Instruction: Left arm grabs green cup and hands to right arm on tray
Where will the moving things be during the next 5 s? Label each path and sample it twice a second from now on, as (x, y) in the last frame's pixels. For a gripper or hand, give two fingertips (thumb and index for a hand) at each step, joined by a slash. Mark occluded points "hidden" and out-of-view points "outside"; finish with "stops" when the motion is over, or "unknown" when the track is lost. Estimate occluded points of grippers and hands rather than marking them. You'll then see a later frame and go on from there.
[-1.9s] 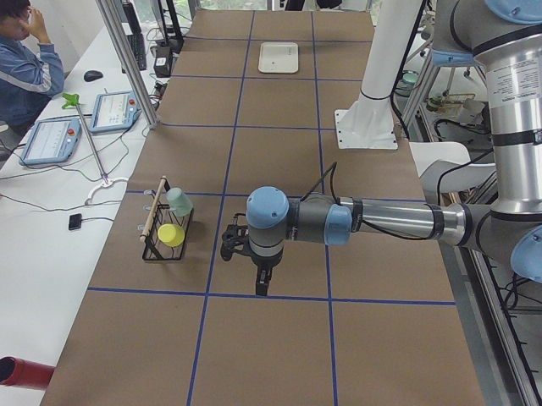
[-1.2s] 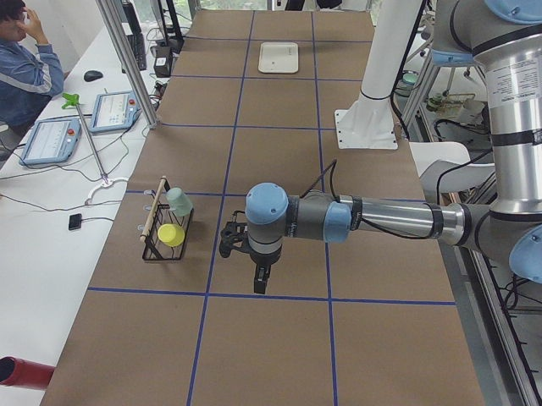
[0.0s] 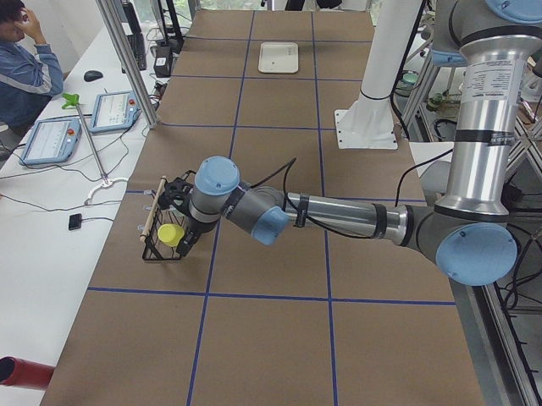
pale green cup: (180, 201) (180, 201) (180, 201) (180, 201) (180, 201) (180, 201) (179, 201) (179, 199) (175, 191) (179, 173) (190, 148)
robot's left gripper: (185, 250)/(203, 225) (177, 206)/(191, 184) (175, 197)/(187, 178) (171, 198)/(182, 180) (173, 203)/(184, 185) (173, 206)/(184, 188) (171, 206)/(182, 190) (172, 203)/(180, 191) (165, 191)/(174, 179) (169, 177)/(178, 164) (180, 156)/(187, 141)
robot's right gripper: (263, 9)/(257, 2) (255, 24)/(250, 18) (251, 39)/(247, 33) (251, 44)/(247, 38) stops

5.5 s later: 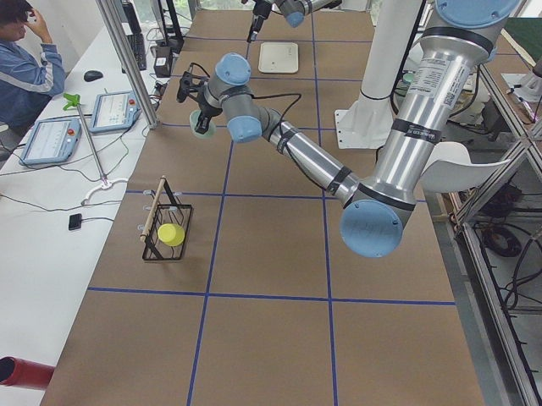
robot's left gripper: (197, 131)/(201, 115) (222, 100)/(225, 83) (246, 73)/(248, 54) (262, 58)/(264, 40) (276, 53)/(278, 35) (282, 48)/(284, 30) (282, 48)/(284, 29) (283, 48)/(285, 29) (283, 48)/(285, 29) (285, 49)/(289, 22) (282, 52)/(285, 25)
robot's right gripper: (252, 43)/(249, 45) (269, 45)/(264, 55) (291, 37)/(283, 56) (294, 24)/(285, 47) (289, 17)/(280, 41) (288, 17)/(279, 41) (288, 17)/(280, 40) (287, 18)/(280, 38) (283, 26)/(281, 31) (283, 28)/(282, 30) (279, 30)/(278, 31)

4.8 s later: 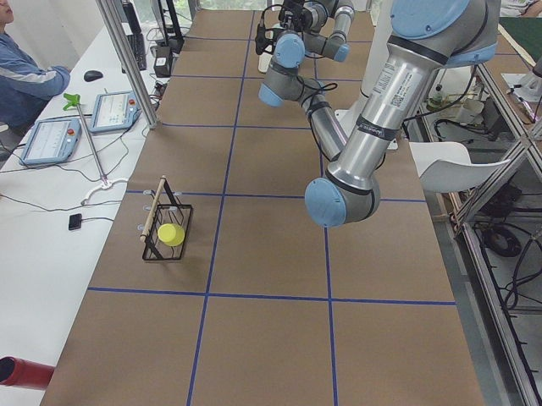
pale green cup: hidden (268, 46) (257, 54) (258, 51) (263, 45) (268, 39) (272, 37) (272, 37) (271, 39) (269, 43) (271, 47)
robot's left gripper: (284, 50)/(288, 23) (278, 62)/(281, 35) (266, 91)/(270, 66) (246, 126)/(251, 104) (229, 166)/(238, 147) (212, 214)/(226, 195) (222, 262)/(232, 238) (248, 318)/(255, 288) (254, 321)/(256, 289) stops
robot's right gripper: (281, 28)/(281, 29) (270, 39)/(269, 40) (255, 54)/(254, 55) (250, 47)/(250, 47) (258, 43)/(258, 42) (268, 43)/(268, 42) (273, 43)/(272, 42) (275, 41)/(274, 40) (272, 45)/(272, 44) (270, 48)/(270, 48) (270, 52)/(270, 52)

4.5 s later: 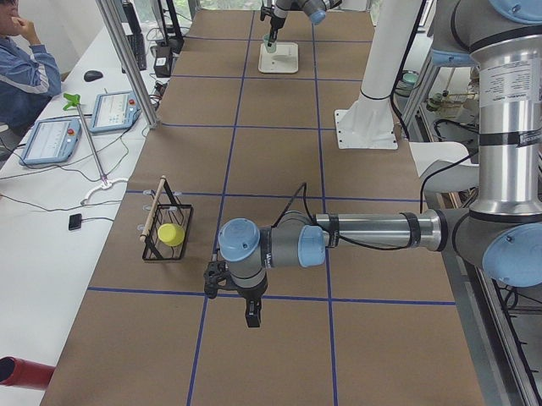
person's hand: (13, 20)/(16, 17) (15, 19)/(19, 15) (18, 19)/(21, 14) (20, 21)/(23, 16) (23, 24)/(25, 19) (24, 24)/(26, 19) (25, 23)/(28, 17) (26, 21)/(29, 15) (24, 22)/(27, 16) (22, 22)/(23, 16) (22, 23)/(22, 16)
robot's left gripper: (257, 321)/(259, 289) (256, 321)/(258, 289) (256, 320)/(258, 289) (255, 320)/(257, 288) (253, 319)/(256, 287) (246, 314)/(251, 283) (249, 305)/(253, 274) (243, 299)/(250, 268) (240, 297)/(248, 267) (240, 299)/(248, 268) (247, 304)/(254, 273)
robot's right gripper: (270, 49)/(270, 48) (270, 53)/(270, 52) (271, 55)/(271, 53) (271, 49)/(271, 41) (271, 28)/(269, 20) (276, 11)/(271, 3) (280, 4)/outside stops

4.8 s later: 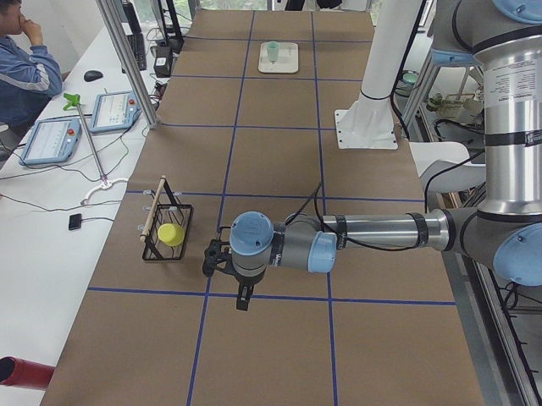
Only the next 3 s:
person's hand: (21, 23)/(21, 16) (22, 23)/(22, 17) (23, 24)/(23, 17) (24, 25)/(24, 18) (28, 29)/(29, 23) (33, 35)/(35, 29) (38, 40)/(41, 34)
robot's left gripper: (244, 302)/(251, 271) (251, 303)/(258, 272) (253, 304)/(260, 273) (256, 311)/(262, 279) stops

